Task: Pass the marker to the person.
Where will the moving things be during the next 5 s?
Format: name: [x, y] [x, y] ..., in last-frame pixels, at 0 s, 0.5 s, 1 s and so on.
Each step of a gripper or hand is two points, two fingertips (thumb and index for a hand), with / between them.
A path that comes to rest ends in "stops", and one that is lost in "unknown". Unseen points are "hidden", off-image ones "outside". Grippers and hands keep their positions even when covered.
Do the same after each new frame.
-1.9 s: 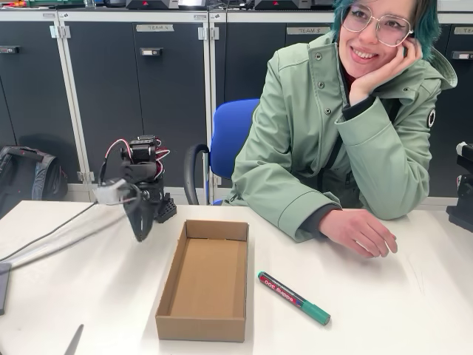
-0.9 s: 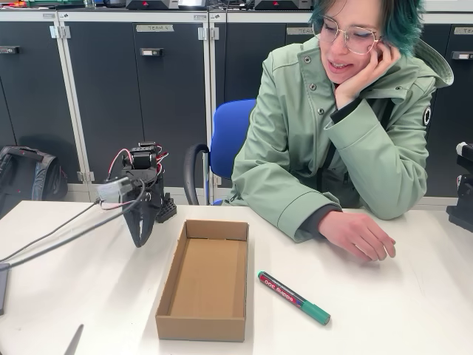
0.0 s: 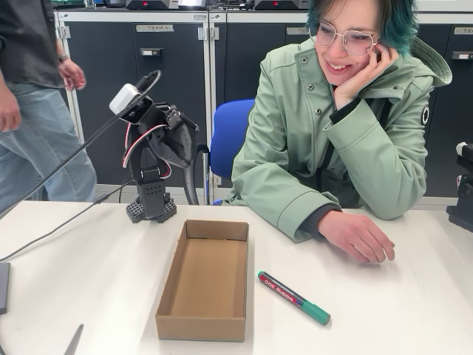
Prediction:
gray USB hub: [0, 288] [10, 285] [20, 281] [25, 280] [17, 283] stops
hand (seated person) on the left: [374, 248]/[392, 259] [374, 248]/[392, 257] [375, 246]/[395, 253] [375, 246]/[395, 252] stops
hand (passerby) on the left: [19, 124]/[13, 129] [197, 90]/[190, 96] outside [472, 91]/[466, 98] outside outside outside outside outside outside outside
gripper: [196, 164]/[196, 163] [248, 213]/[248, 212] [280, 219]/[280, 219] [291, 243]/[291, 243] [276, 266]/[286, 261] [263, 274]/[279, 269] [266, 284]/[282, 278] [263, 293]/[278, 286] [260, 298]/[275, 291] [246, 289]/[260, 284] [249, 296]/[262, 290]

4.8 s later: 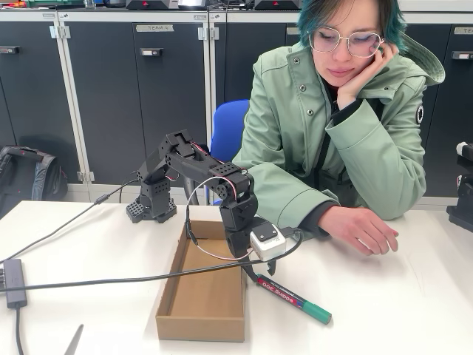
green-capped marker: [294, 300] [293, 303] [287, 289] [279, 271] [272, 252] [260, 181] [259, 136] [279, 150] [291, 183] [293, 189] [299, 196]
gray USB hub: [15, 283] [15, 283] [15, 283] [15, 283] [15, 283] [17, 282] [22, 280] [29, 279] stops
hand (seated person) on the left: [375, 244]/[396, 250] [375, 244]/[396, 249] [357, 243]/[384, 253] [333, 242]/[369, 258] [310, 241]/[354, 263] [267, 229]/[297, 254] [238, 221]/[256, 246] [238, 220]/[256, 245] [288, 232]/[334, 252] [327, 240]/[383, 260] [319, 237]/[373, 257]
gripper: [245, 289]/[259, 284] [253, 307]/[266, 301] [254, 308]/[260, 305] [251, 296]/[258, 293] [254, 256]/[261, 252] [239, 172]/[246, 168] [245, 146]/[250, 142] [259, 161]/[263, 159] [270, 188]/[275, 185] [272, 193]/[277, 189] [278, 199]/[283, 195]

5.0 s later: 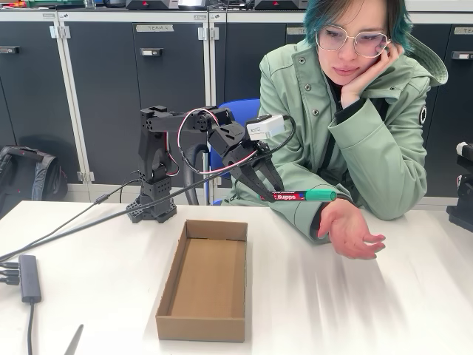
green-capped marker: [299, 196] [323, 201] [336, 189] [333, 191] [331, 200] [333, 212] [345, 214] [379, 215] [315, 196] [218, 215] [188, 267]
gray USB hub: [30, 279] [34, 278] [41, 276] [40, 276] [37, 277] [34, 277] [34, 277] [34, 277] [30, 279] [22, 281] [16, 283]
hand (seated person) on the left: [319, 237]/[373, 257] [312, 237]/[365, 256] [302, 234]/[351, 252] [297, 232]/[346, 247] [297, 231]/[348, 247] [295, 229]/[345, 248] [339, 218]/[362, 252] [389, 213]/[402, 238] [319, 182]/[325, 184] [206, 198]/[201, 209] [178, 239]/[167, 254]
hand (seated person) on the right: [394, 60]/[392, 41] [394, 60]/[392, 41] [394, 60]/[392, 41] [394, 60]/[392, 41] [393, 60]/[392, 41] [393, 60]/[392, 41] [393, 60]/[392, 41] [401, 62]/[398, 43] stops
gripper: [278, 199]/[283, 195] [304, 202]/[308, 198] [318, 192]/[322, 187] [321, 185]/[324, 179] [317, 190]/[321, 184] [316, 190]/[327, 174] [316, 184]/[330, 163] [305, 154]/[307, 150] [285, 134]/[285, 133] [263, 143]/[263, 143] [251, 157]/[251, 157]

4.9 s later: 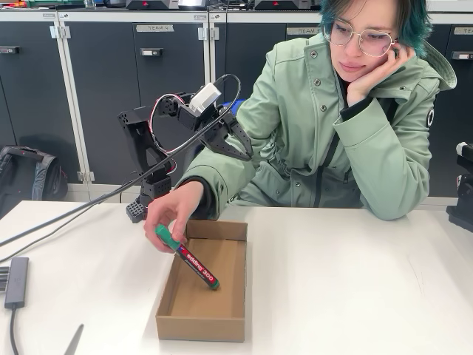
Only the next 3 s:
green-capped marker: [187, 257] [194, 309] stops
hand (seated person) on the left: [177, 238]/[169, 251] [182, 244]/[157, 266] [310, 234]/[307, 245] [410, 226]/[423, 234] stops
hand (seated person) on the right: [404, 62]/[399, 43] [404, 62]/[399, 43] [407, 60]/[404, 40] [410, 58]/[409, 38] [406, 57]/[407, 37] [401, 54]/[402, 35] [395, 53]/[395, 33]
gripper: [253, 158]/[253, 158] [249, 155]/[249, 154] [245, 152]/[245, 152] [243, 155]/[244, 155] stops

